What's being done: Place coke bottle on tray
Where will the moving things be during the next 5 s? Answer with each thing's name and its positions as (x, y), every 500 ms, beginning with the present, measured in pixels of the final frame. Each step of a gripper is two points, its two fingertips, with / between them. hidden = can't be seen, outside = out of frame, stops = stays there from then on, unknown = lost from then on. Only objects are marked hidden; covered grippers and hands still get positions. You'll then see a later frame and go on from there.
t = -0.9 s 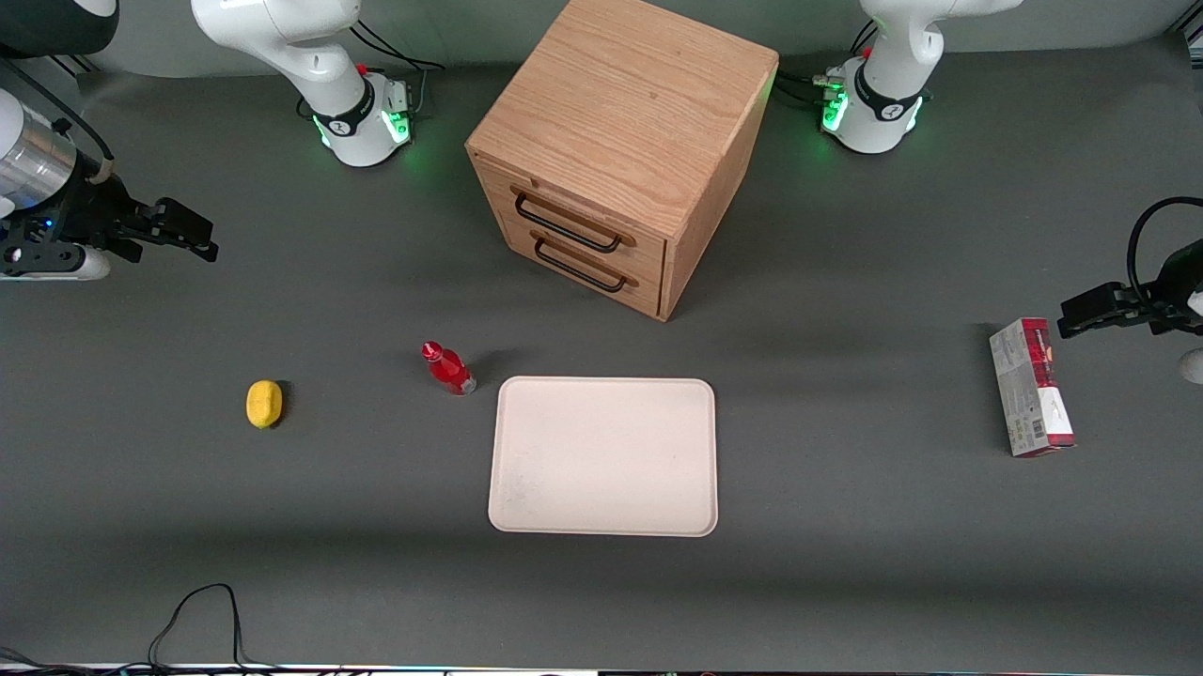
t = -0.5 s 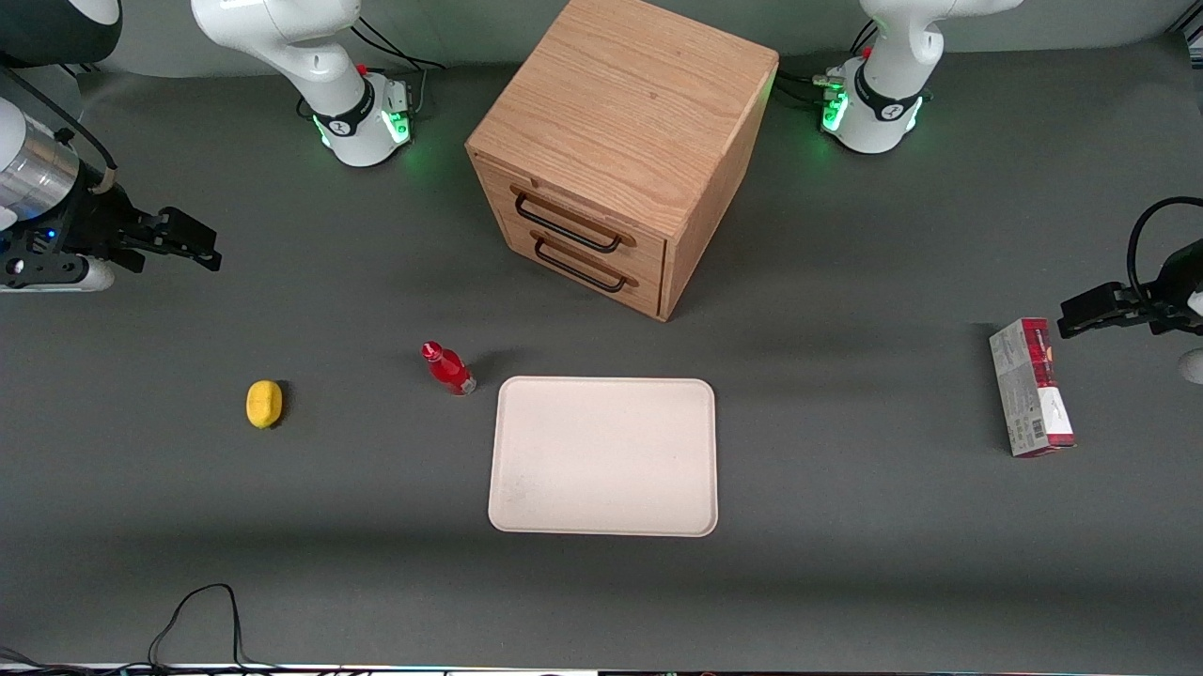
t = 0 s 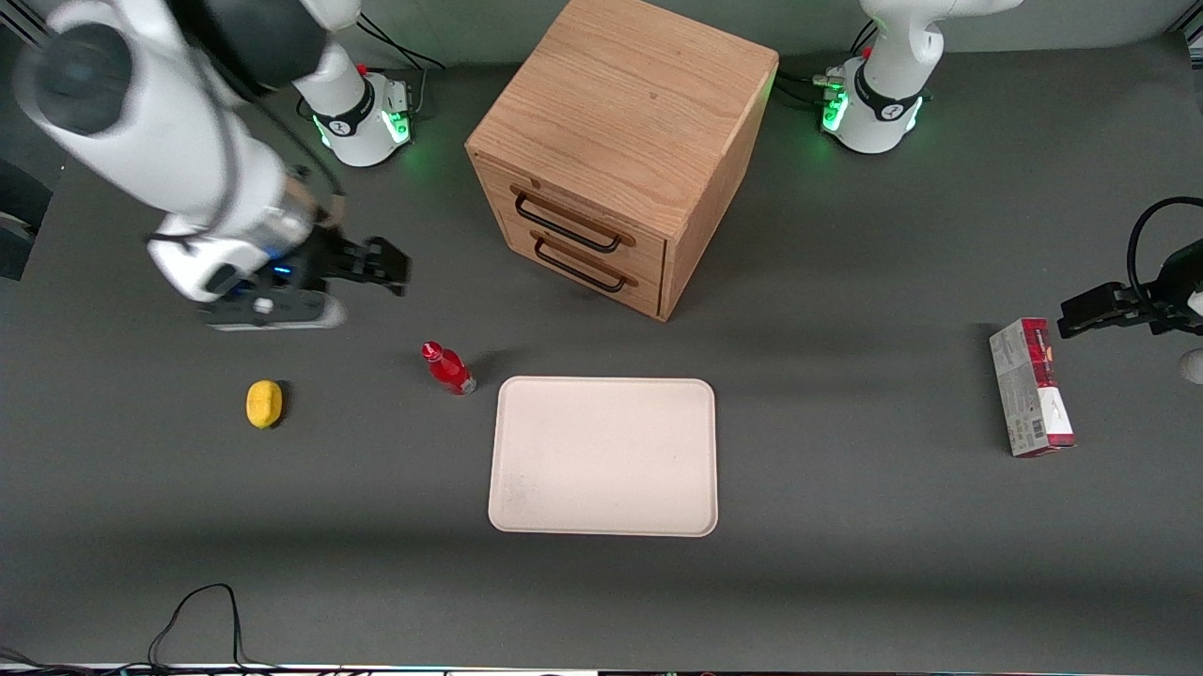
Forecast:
red coke bottle: (449, 368) (449, 368) (449, 368) (449, 368) (441, 377) (412, 385) (397, 403) (447, 453) (486, 478) (508, 491) (516, 491)
gripper: (329, 292)/(400, 289) (374, 340)/(438, 340) (411, 358)/(466, 357) (412, 353)/(463, 352) (424, 360)/(442, 359) (383, 366)/(404, 367) (353, 378)/(377, 379) (431, 458)/(451, 459) (476, 476)/(495, 475) (475, 478)/(505, 477) (450, 481)/(509, 478)

